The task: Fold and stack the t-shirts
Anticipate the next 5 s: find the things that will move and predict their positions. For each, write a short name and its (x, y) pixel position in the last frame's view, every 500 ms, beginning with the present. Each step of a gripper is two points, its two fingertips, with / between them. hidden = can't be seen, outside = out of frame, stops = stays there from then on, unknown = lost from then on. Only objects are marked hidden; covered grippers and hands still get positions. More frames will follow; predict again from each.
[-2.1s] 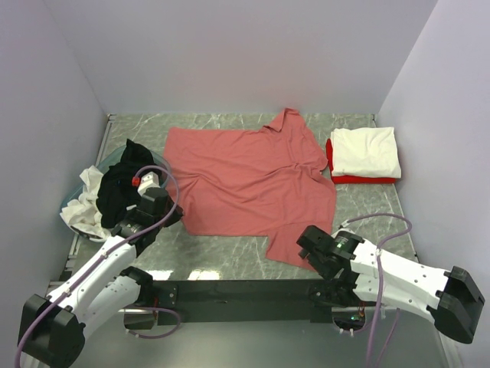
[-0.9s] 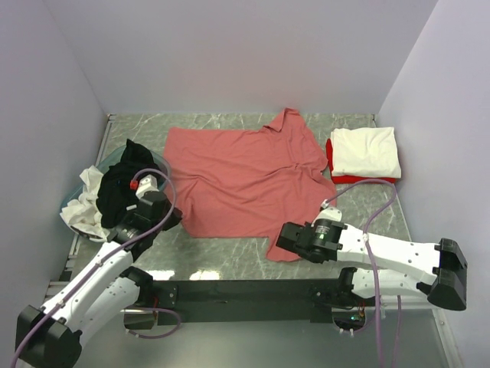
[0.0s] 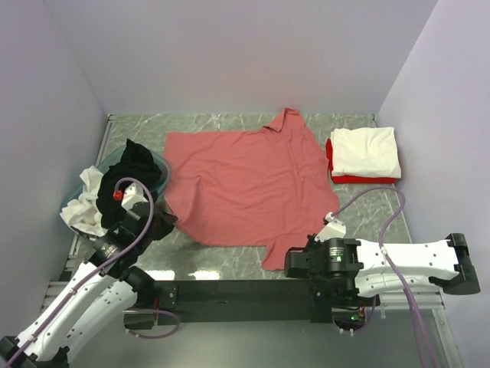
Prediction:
salmon pink t-shirt: (253, 190) (253, 190) (252, 185) (251, 180) (250, 179) (250, 175) (251, 171) stops
robot's left gripper: (175, 218)/(175, 218) (172, 220)/(172, 220) (170, 221)/(170, 221) (164, 218)/(164, 218) (164, 217)/(164, 217) (157, 211)/(157, 211) (160, 200)/(160, 200) (161, 194)/(161, 194) (161, 183)/(161, 183) (154, 184)/(173, 175) (170, 176)/(193, 167)
robot's right gripper: (303, 259)/(303, 259) (310, 247)/(310, 247) (318, 211)/(318, 211) (325, 202)/(325, 202) (329, 203)/(329, 203) (322, 184)/(322, 184) (313, 162)/(313, 162) (308, 155)/(308, 155) (308, 148)/(308, 148) (304, 152)/(313, 153) (295, 154)/(312, 156)

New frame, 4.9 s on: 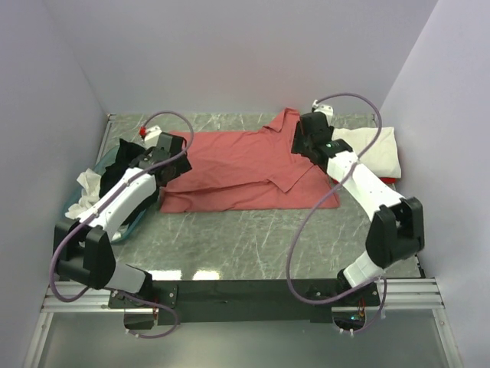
robot's left gripper: (160, 177)/(182, 167) (208, 186)/(231, 182) (222, 196)/(244, 193) (219, 203)/(241, 201) stops
robot's right gripper: (299, 147)/(316, 149) (282, 190)/(297, 192) (277, 190)/(291, 192) (281, 177)/(281, 177) (272, 159)/(273, 159) (276, 159)/(289, 159) (279, 180)/(291, 181) (281, 164)/(293, 165) (288, 152)/(300, 153) (290, 171)/(301, 172) (288, 155)/(299, 156)

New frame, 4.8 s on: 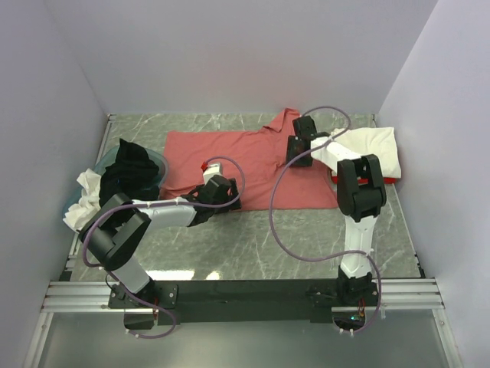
salmon pink t-shirt: (251, 168) (250, 169) (249, 170) (247, 172) (249, 172) (251, 173) (252, 174) (254, 174) stops
robot's left gripper: (218, 205)/(239, 202) (217, 206)/(238, 203) (207, 211)/(229, 207) (186, 216)/(210, 211) (167, 221)/(190, 210) (157, 224)/(178, 211) (164, 220)/(171, 215) (167, 218)/(167, 218) (165, 219)/(169, 216) (164, 201)/(179, 192) (169, 196)/(179, 191)
robot's right gripper: (290, 164)/(301, 165) (288, 154)/(299, 155) (304, 181)/(317, 184) (324, 200)/(337, 207) (329, 204)/(334, 207) (338, 209)/(338, 209) (340, 208)/(340, 208) (344, 205)/(344, 205) (349, 207)/(349, 207) stops

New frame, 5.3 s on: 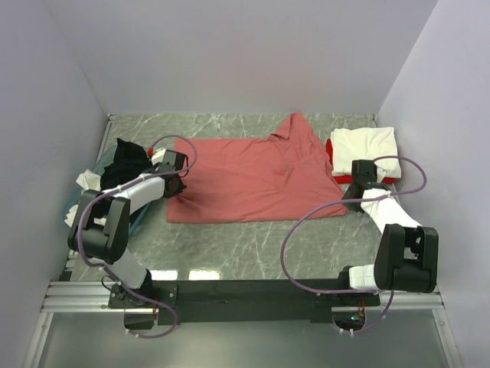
salmon pink t-shirt: (256, 176) (256, 176) (256, 176) (256, 176) (256, 176) (255, 176) (251, 178) (250, 179) (250, 183) (251, 192) (250, 201)
robot's left gripper: (174, 191)/(174, 191) (170, 192)/(170, 192) (166, 188)/(166, 188) (158, 183)/(176, 177) (182, 190)/(200, 186) (187, 210)/(206, 205) (174, 215)/(194, 210) (201, 202)/(221, 199) (200, 211)/(219, 207) (201, 219)/(220, 214) (203, 236)/(223, 232)
robot's right gripper: (351, 206)/(351, 206) (350, 206)/(350, 206) (349, 206)/(349, 206) (349, 206)/(349, 206) (349, 207)/(349, 207) (345, 206)/(345, 206) (334, 199)/(346, 203) (295, 199)/(306, 202) (287, 209)/(298, 212) (289, 230)/(300, 233) (292, 233)/(304, 236)

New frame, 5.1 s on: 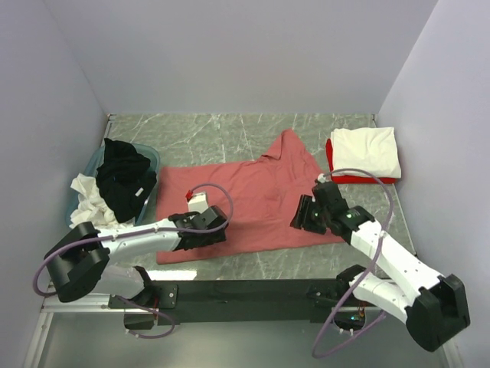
salmon pink t-shirt: (250, 203) (251, 203) (253, 208) (255, 213) (256, 221) (253, 228) stops
robot's left gripper: (199, 239)/(220, 234) (217, 228)/(237, 227) (218, 229)/(239, 229) (224, 236)/(245, 238) (224, 244)/(245, 245) (214, 252)/(235, 250) (203, 231)/(227, 227) (175, 187)/(195, 180) (172, 177)/(185, 173) (167, 183)/(179, 178) (169, 180)/(177, 178)
robot's right gripper: (291, 224)/(303, 227) (288, 218)/(300, 221) (286, 229)/(298, 231) (284, 244)/(297, 246) (283, 255)/(296, 258) (289, 261)/(303, 264) (280, 241)/(296, 243) (284, 194)/(298, 197) (293, 185)/(306, 189) (299, 187)/(311, 192) (303, 174)/(316, 179)

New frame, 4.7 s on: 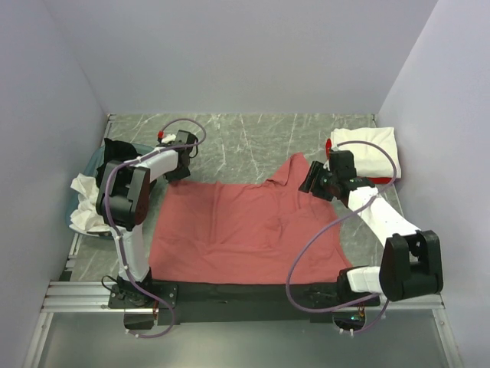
robot's left gripper: (168, 181)/(178, 178) (172, 178)/(176, 177) (176, 178)/(176, 178) (176, 178)/(176, 178) (177, 178)/(177, 178) (177, 176)/(177, 176) (177, 175)/(177, 175) (177, 172)/(177, 172) (176, 171)/(176, 171) (175, 173)/(175, 173) (171, 175)/(171, 175)
robot's right gripper: (300, 188)/(313, 193) (303, 157)/(316, 162) (297, 151)/(307, 155) (299, 152)/(308, 155) (300, 151)/(306, 153) (297, 153)/(302, 155) (298, 154)/(304, 156) (296, 156)/(306, 159) (300, 157)/(303, 158) (300, 161)/(300, 161) (305, 159)/(305, 159)

